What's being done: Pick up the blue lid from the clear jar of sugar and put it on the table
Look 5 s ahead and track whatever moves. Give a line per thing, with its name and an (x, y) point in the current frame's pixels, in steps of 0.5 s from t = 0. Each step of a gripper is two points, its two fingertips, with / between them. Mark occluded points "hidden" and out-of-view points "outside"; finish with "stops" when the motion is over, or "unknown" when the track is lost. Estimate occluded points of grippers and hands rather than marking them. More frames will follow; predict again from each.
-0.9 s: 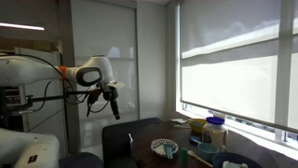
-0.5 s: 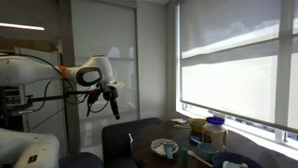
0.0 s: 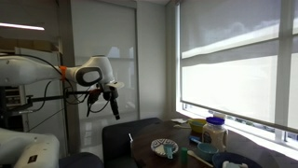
gripper: (119, 119)/(118, 112) (128, 119)/(128, 112) (146, 122)/(143, 112) (153, 127)/(144, 116) (153, 126)/(144, 115) (169, 121)/(158, 112) (202, 110)/(182, 108) (211, 103)/(190, 104) (212, 103)/(191, 104) (218, 112)/(198, 111) (219, 116)/(201, 116)

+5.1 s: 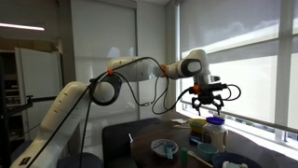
blue jar lid: (215, 120) (215, 120) (215, 120) (215, 120) (215, 120) (215, 120) (213, 117) (202, 110) (187, 109) (182, 110) (178, 112)
gripper: (219, 114)/(201, 115) (216, 110)/(199, 111) (215, 110)/(199, 111) (213, 114)/(198, 112) (211, 121)/(199, 119) (210, 121)/(206, 120) (208, 119)/(207, 119) (197, 111)/(195, 111) (181, 110)/(180, 110) (179, 112)/(178, 112) (169, 119)/(168, 119)

